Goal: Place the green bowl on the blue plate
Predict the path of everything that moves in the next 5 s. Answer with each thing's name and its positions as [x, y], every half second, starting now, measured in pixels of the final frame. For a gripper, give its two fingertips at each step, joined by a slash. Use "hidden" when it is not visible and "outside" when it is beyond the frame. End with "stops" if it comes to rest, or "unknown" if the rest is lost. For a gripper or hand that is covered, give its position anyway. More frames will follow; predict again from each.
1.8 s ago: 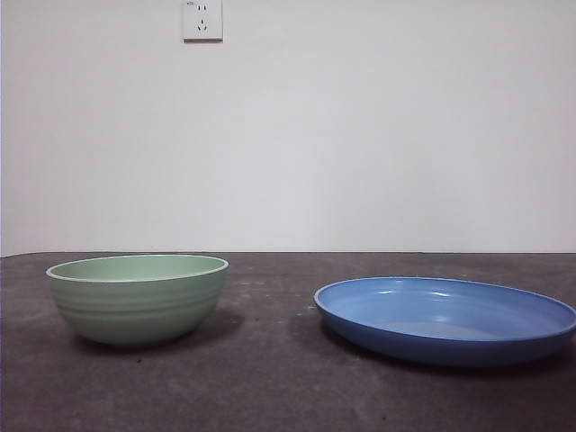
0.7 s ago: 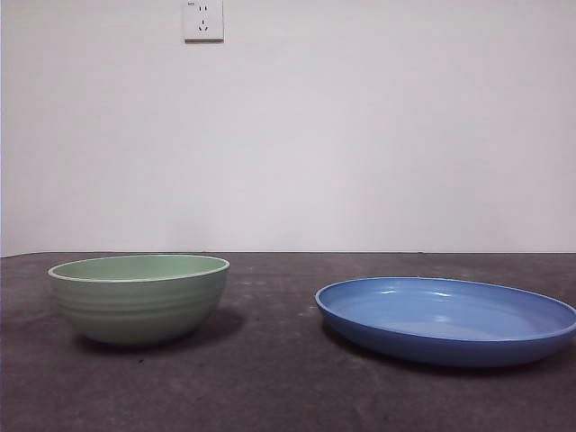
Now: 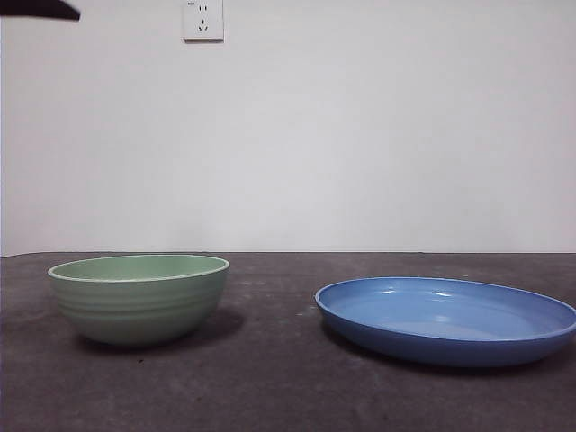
green bowl: [139, 298] [139, 298] [139, 298] [139, 298] [135, 274] [238, 225] [392, 244] [443, 290] stops
left gripper: [79, 16]/[99, 0] [63, 66]/[111, 10] [42, 147]/[115, 71] [22, 270]/[112, 207] [41, 280]/[86, 253] [166, 233]/[177, 229] [319, 244]/[328, 241] [362, 282]/[374, 279] [304, 200]/[389, 176] [211, 39]/[299, 11] [145, 53]/[215, 1]

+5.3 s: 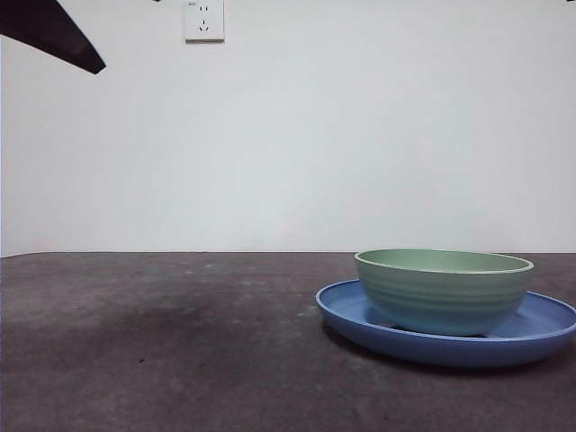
green bowl: [443, 291] [443, 291] [443, 291] [443, 291] [422, 277] [361, 256] [276, 291] stops
blue plate: [446, 321] [446, 321] [446, 321] [446, 321] [426, 305] [364, 282] [275, 323] stops
left gripper: [101, 70]/[158, 1] [104, 66]/[162, 0] [104, 66]/[162, 0] [104, 66]/[162, 0] [104, 66]/[162, 0] [104, 66]/[162, 0] [104, 66]/[162, 0] [104, 66]/[162, 0] [104, 66]/[162, 0] [105, 65]/[162, 0] [121, 44]/[143, 19]
right gripper: outside [505, 95]/[574, 124] [520, 202]/[574, 234] [522, 282]/[563, 304] [504, 296]/[522, 303] [449, 277]/[462, 280] [371, 309]/[390, 312] [379, 249]/[432, 272] [407, 157]/[494, 187] outside outside

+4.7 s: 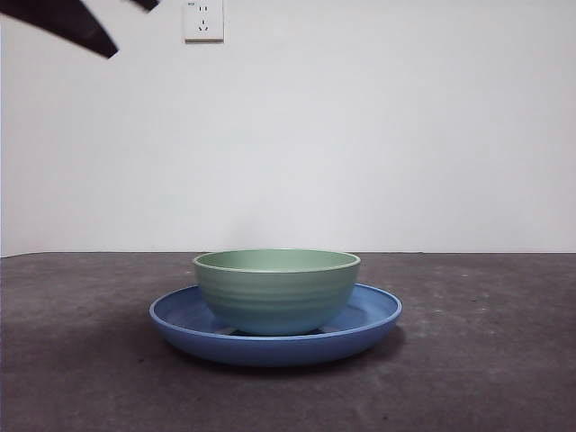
left gripper: [113, 55]/[153, 8] [125, 38]/[137, 26] [112, 28]/[124, 16] outside outside outside outside outside outside outside outside

